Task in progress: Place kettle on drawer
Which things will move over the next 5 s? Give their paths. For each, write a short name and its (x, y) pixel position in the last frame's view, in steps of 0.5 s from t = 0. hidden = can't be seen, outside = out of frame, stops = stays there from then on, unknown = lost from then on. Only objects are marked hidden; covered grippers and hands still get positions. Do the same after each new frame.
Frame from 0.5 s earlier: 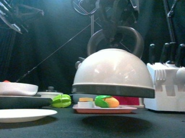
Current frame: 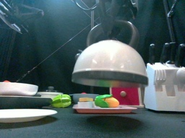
white toy kettle: (110, 60) (120, 60) (130, 61) (139, 63) (138, 63) (132, 65) (127, 69) (123, 72) (124, 72) (126, 73) (127, 73)
robot's right gripper: (108, 22) (115, 24) (130, 41) (135, 48) (132, 49) (125, 51) (123, 55) (122, 57) (124, 58) (127, 58) (128, 57)

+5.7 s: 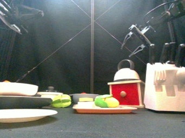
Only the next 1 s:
robot's right gripper: (129, 48) (124, 38) (120, 32)

